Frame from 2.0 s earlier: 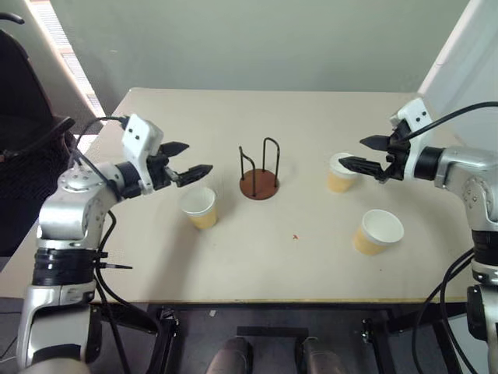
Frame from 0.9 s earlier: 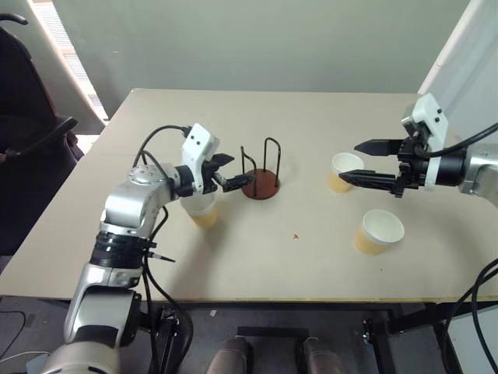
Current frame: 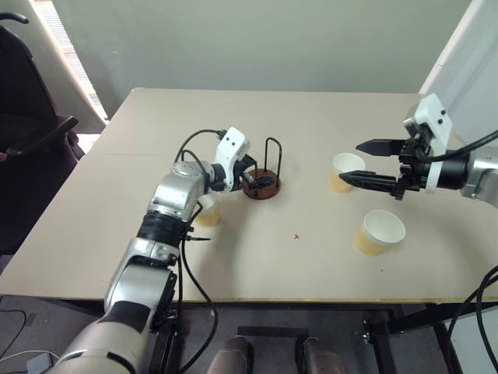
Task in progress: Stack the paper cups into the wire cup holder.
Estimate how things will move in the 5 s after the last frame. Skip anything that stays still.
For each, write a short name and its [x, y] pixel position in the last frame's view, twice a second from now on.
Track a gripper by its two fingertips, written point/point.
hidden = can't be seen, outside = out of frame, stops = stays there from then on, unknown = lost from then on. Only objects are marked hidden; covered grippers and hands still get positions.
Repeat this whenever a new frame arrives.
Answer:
wire cup holder with wooden base: [259, 172] [263, 168] [294, 198] [307, 213] stops
yellow and white paper cup: [345, 172] [345, 172] [345, 172] [345, 172] [345, 172] [345, 172] [345, 172] [346, 174] [340, 163] [323, 163] [314, 188]
left gripper: [256, 162]/[275, 181] [267, 159]/[269, 162] [296, 189]/[298, 192] [311, 203]/[313, 207] [284, 206]/[295, 235] [270, 170]/[284, 200] [259, 150]/[276, 181] [250, 147]/[262, 181] [238, 150]/[247, 184] [234, 153]/[243, 188] [233, 156]/[242, 191]
right gripper: [356, 147]/[338, 175] [361, 150]/[342, 177] [381, 150]/[361, 179] [387, 161]/[372, 196] [377, 154]/[363, 186] [355, 148]/[345, 179] [348, 157]/[341, 185] [345, 173]/[341, 185] [343, 165]/[339, 175] [330, 155]/[326, 171] [318, 148]/[318, 174]

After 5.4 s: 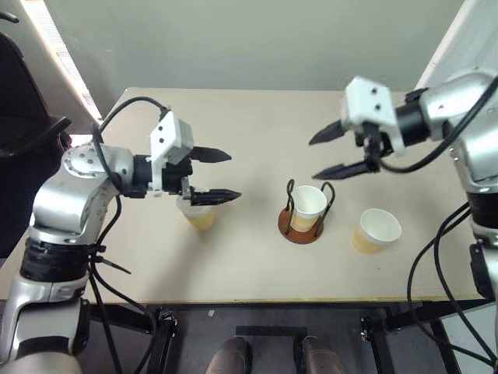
yellow and white paper cup: [200, 208] [200, 208] [200, 208] [204, 211] [236, 184] [278, 164] [307, 170] [317, 186] [316, 205] stops
left gripper: [232, 158]/[241, 194] [207, 186]/[216, 218] [198, 205]/[205, 230] [207, 216]/[211, 226] [234, 189]/[240, 199] [274, 168]/[280, 180] [302, 173]/[306, 186] [313, 189]/[313, 203] [321, 192]/[311, 209] [304, 173]/[297, 194] [286, 156]/[283, 182]
right gripper: [309, 143]/[312, 177] [317, 133]/[316, 163] [321, 135]/[318, 164] [323, 139]/[320, 168] [341, 168]/[338, 198] [369, 170]/[367, 203] [380, 170]/[377, 205] [383, 175]/[380, 210] [383, 189]/[379, 222] [381, 216]/[378, 245] [378, 242]/[373, 261]

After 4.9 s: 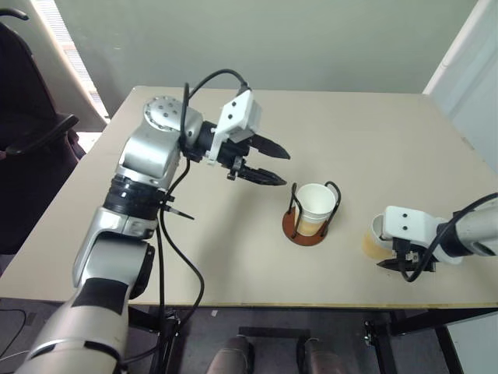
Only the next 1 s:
yellow and white paper cup: [387, 236] [365, 212] [337, 181]
left gripper: [290, 157]/[286, 183] [272, 159]/[270, 185] [255, 164]/[253, 189]
right gripper: [380, 238]/[377, 264] [361, 219]/[356, 235] [340, 189]/[335, 201]

